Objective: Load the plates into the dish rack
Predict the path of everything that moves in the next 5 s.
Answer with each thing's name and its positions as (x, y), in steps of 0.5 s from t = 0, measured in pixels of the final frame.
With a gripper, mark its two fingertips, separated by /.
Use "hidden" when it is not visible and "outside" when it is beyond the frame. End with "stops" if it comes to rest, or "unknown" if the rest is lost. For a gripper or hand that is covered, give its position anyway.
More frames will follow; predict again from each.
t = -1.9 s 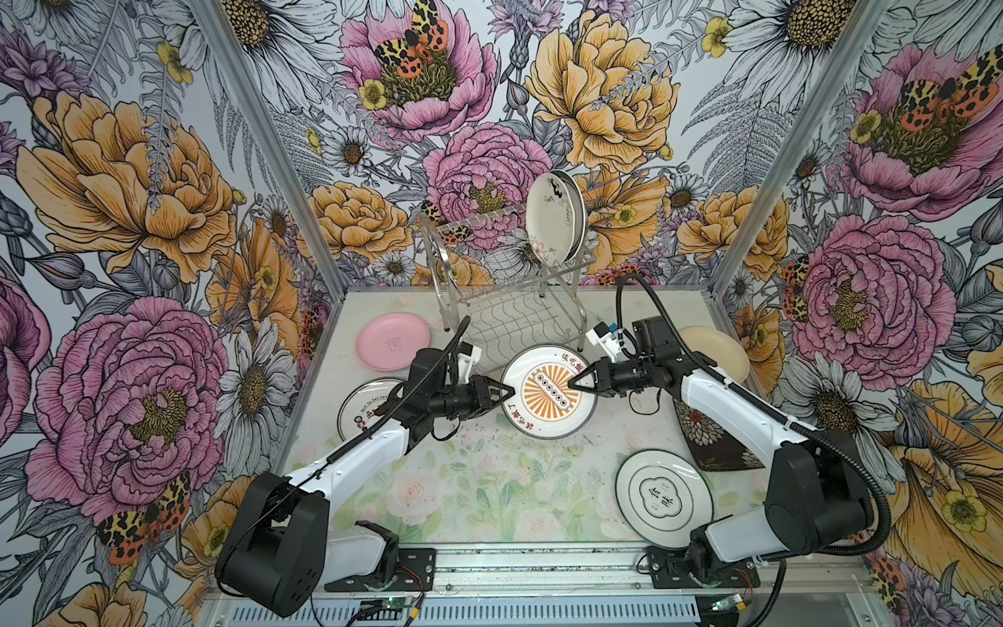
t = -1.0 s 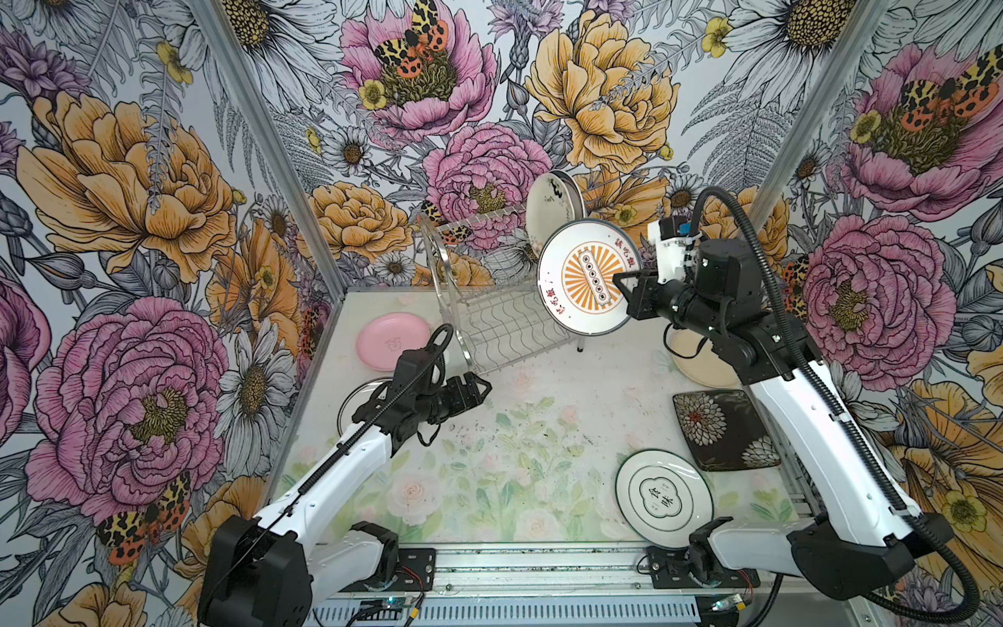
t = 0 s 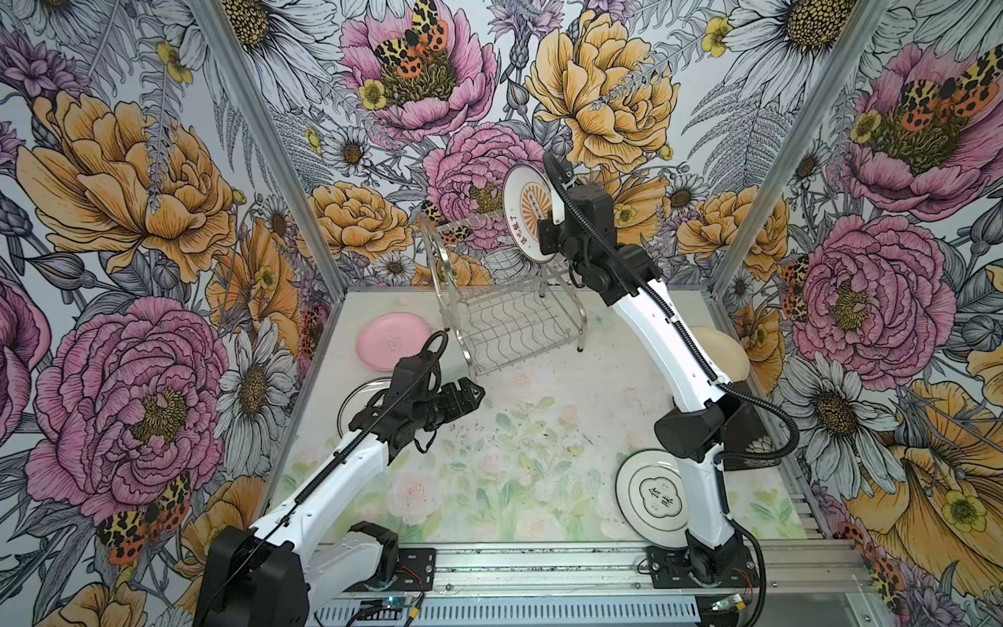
left gripper: (484, 390)/(476, 404) (480, 388)/(471, 402) (478, 389)/(469, 401) (478, 389)/(469, 403) (481, 392)/(473, 409) (488, 401)/(480, 417) (495, 408)/(487, 423) (503, 413)/(493, 427) (511, 419)/(500, 431) stops
right gripper: (539, 224)/(547, 227) (536, 224)/(543, 225) (532, 231)/(541, 231) (535, 234)/(546, 234) (556, 254)/(565, 259) (593, 308)/(595, 326) (633, 362)/(630, 386) (674, 416)/(670, 440) (715, 470)/(710, 495) (701, 465)/(703, 494) (687, 459)/(695, 493)

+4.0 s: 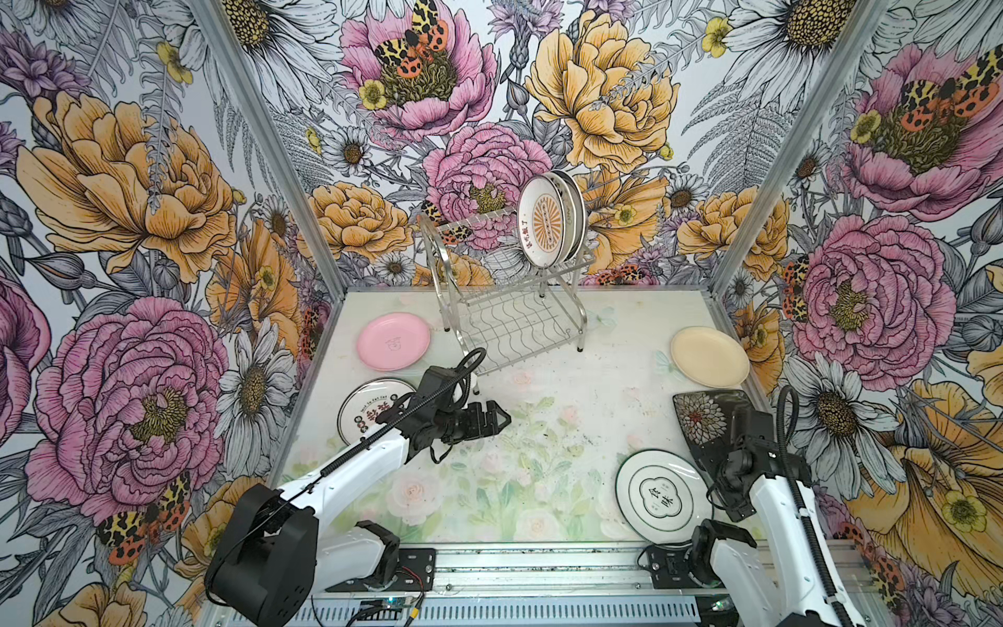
white plate with dark green rim: (664, 498) (658, 496) (652, 494) (642, 491) (617, 483) (594, 473) (597, 472) (603, 470) (605, 470) (596, 466) (582, 460)
right gripper: (715, 470)/(710, 495) (701, 465)/(703, 494) (687, 459)/(695, 493) (671, 453)/(686, 491) (647, 446)/(666, 483) (614, 431)/(637, 466) (613, 455)/(628, 466) (614, 461)/(632, 473) (627, 459)/(641, 472) (617, 461)/(632, 472) (601, 461)/(618, 473)

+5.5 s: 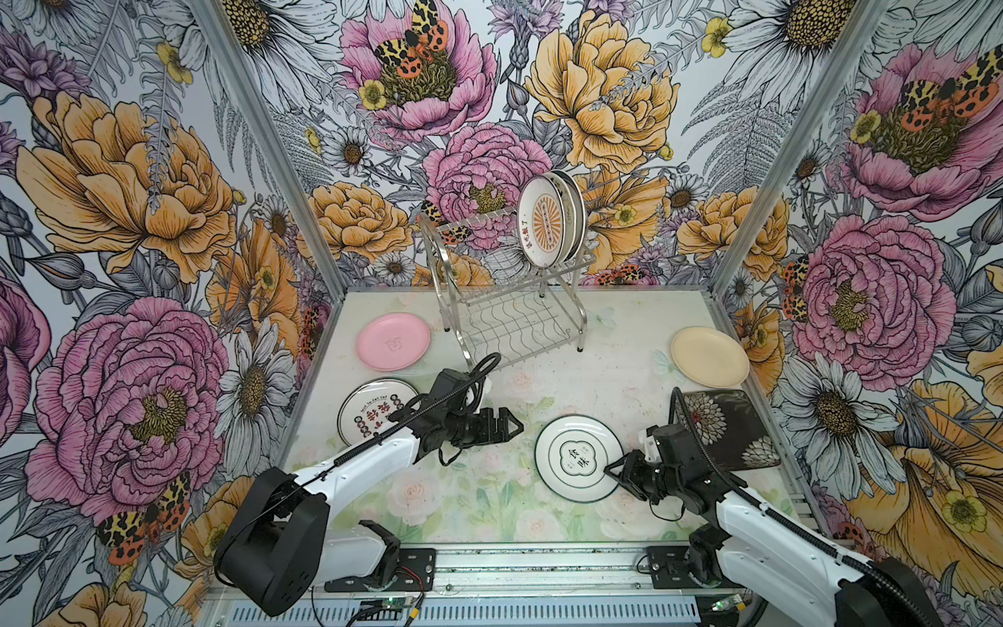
white plate with dark green rim: (578, 458) (570, 453) (555, 422) (527, 408) (523, 402) (523, 398) (531, 375) (554, 307) (554, 240) (538, 214) (531, 220)
left gripper: (523, 425)/(509, 439) (525, 425)/(509, 439) (520, 415)/(517, 423) (506, 405)/(505, 410) (501, 402)/(501, 406) (501, 398)/(501, 403) (499, 393)/(496, 401) (492, 389)/(481, 405) stops
right gripper: (603, 469)/(616, 477) (602, 466)/(613, 475) (589, 433)/(596, 439) (563, 412)/(566, 417) (549, 400)/(554, 405) (539, 386)/(544, 392) (549, 362)/(554, 368) (573, 295)/(580, 303) (572, 234)/(577, 241) (544, 218)/(552, 222) (531, 225)/(541, 227)

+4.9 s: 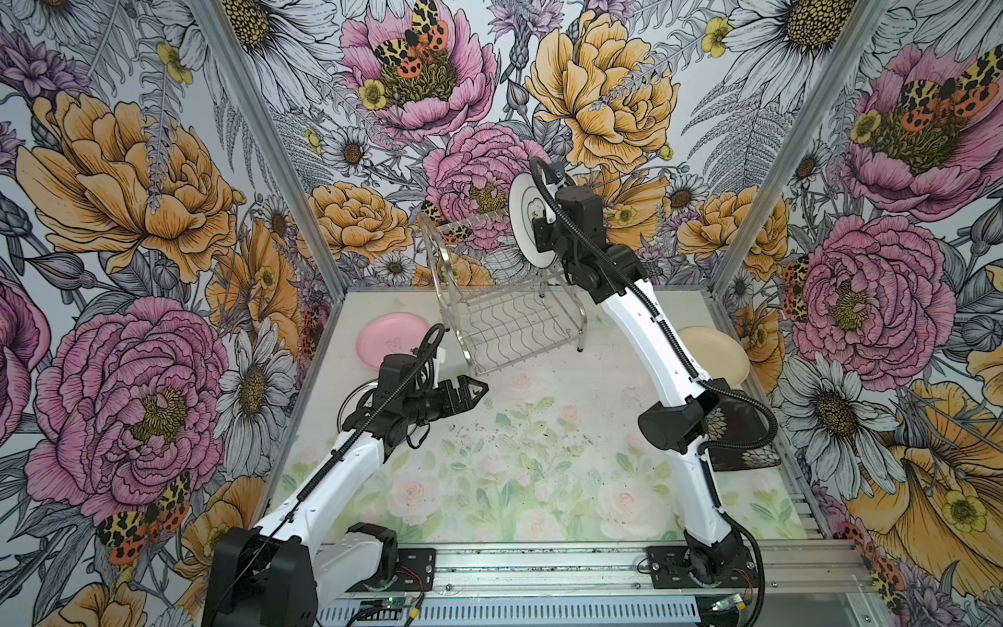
black square floral plate: (726, 429) (726, 429) (726, 429) (726, 429) (726, 429) (726, 429) (726, 429) (726, 429) (726, 429) (713, 431) (688, 439)
right gripper: (533, 224)/(542, 226) (526, 229)/(536, 230) (525, 230)/(536, 230) (523, 224)/(538, 224) (566, 270)/(570, 292) (652, 314)/(642, 339) (717, 344)/(700, 367) (746, 367)/(730, 384) (743, 374)/(728, 390) (729, 374)/(714, 391) (703, 377)/(689, 397)

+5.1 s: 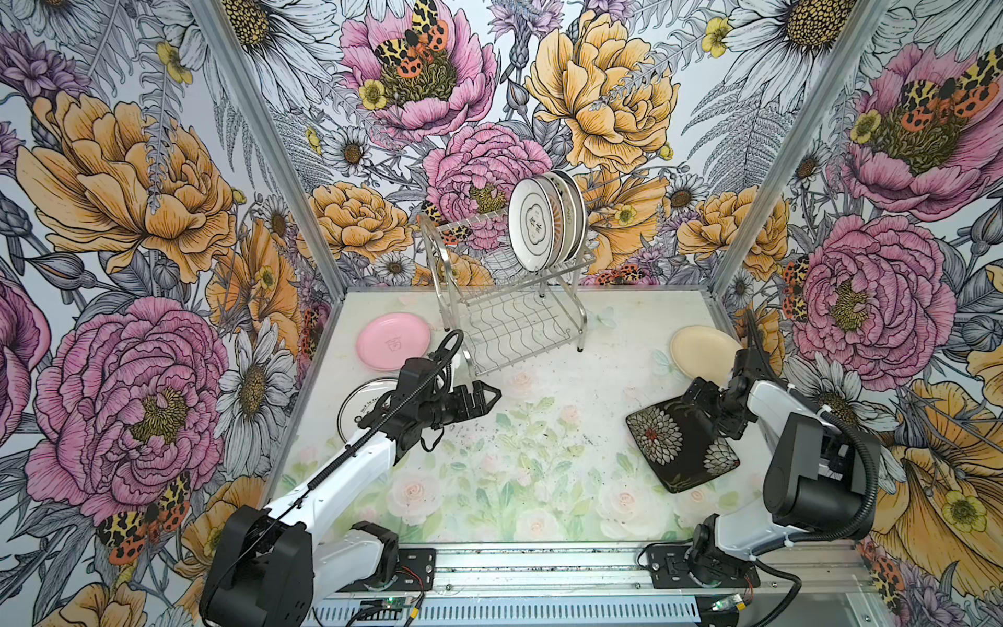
black square floral plate: (682, 442) (674, 440) (639, 429) (632, 427) (625, 424) (612, 416) (600, 418) (572, 417) (549, 413) (540, 411) (538, 408)
left gripper: (501, 392)/(487, 412) (498, 400)/(484, 420) (495, 404)/(480, 426) (495, 406)/(479, 428) (494, 407)/(478, 429) (492, 408)/(477, 429) (496, 408)/(480, 428) (507, 403)/(496, 417) (513, 398)/(510, 405) (516, 392)/(515, 399) (514, 390)/(512, 396)
right gripper: (696, 379)/(683, 400) (704, 398)/(691, 415) (671, 414)/(674, 429) (665, 415)/(669, 427) (659, 415)/(664, 425) (647, 413)/(653, 421) (638, 408)/(644, 416) (611, 401)/(617, 409) (589, 393)/(595, 401) (577, 387)/(584, 396) (568, 383)/(575, 391)

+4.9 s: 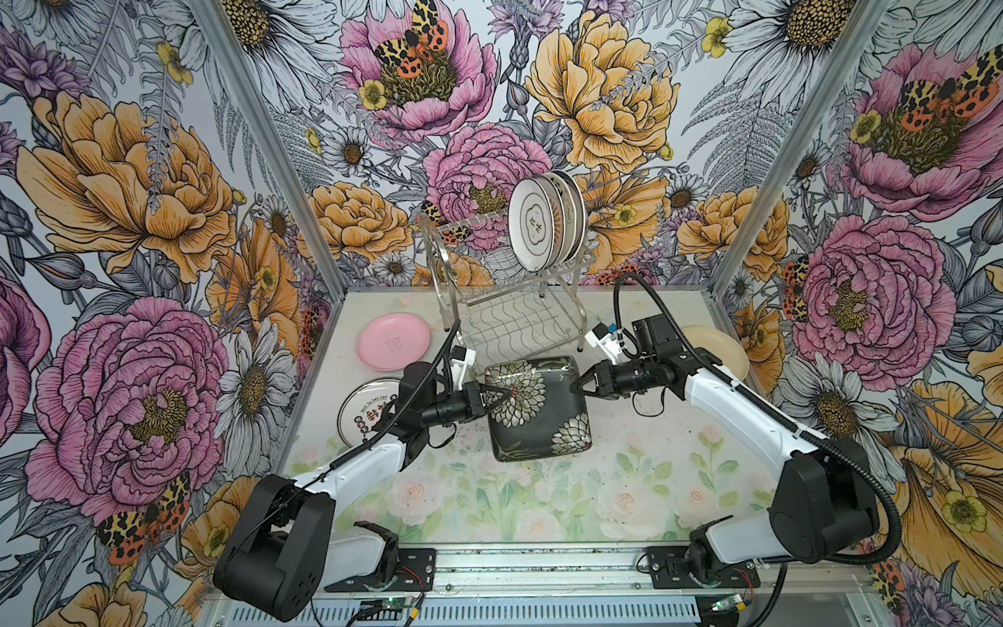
black square floral plate: (538, 409) (541, 404) (539, 403) (555, 376) (573, 314) (553, 236) (526, 214) (518, 210) (516, 209) (516, 215) (516, 222)
left gripper: (514, 390)/(512, 397) (514, 386)/(512, 392) (512, 381)/(511, 387) (493, 373)/(488, 384) (480, 381)/(465, 403) stops
right gripper: (570, 384)/(578, 392) (552, 376)/(556, 382) (547, 378)/(552, 384) (569, 355)/(575, 361) (596, 299)/(602, 307) (580, 235)/(587, 243) (535, 221)/(544, 225) (520, 223)/(529, 224) stops

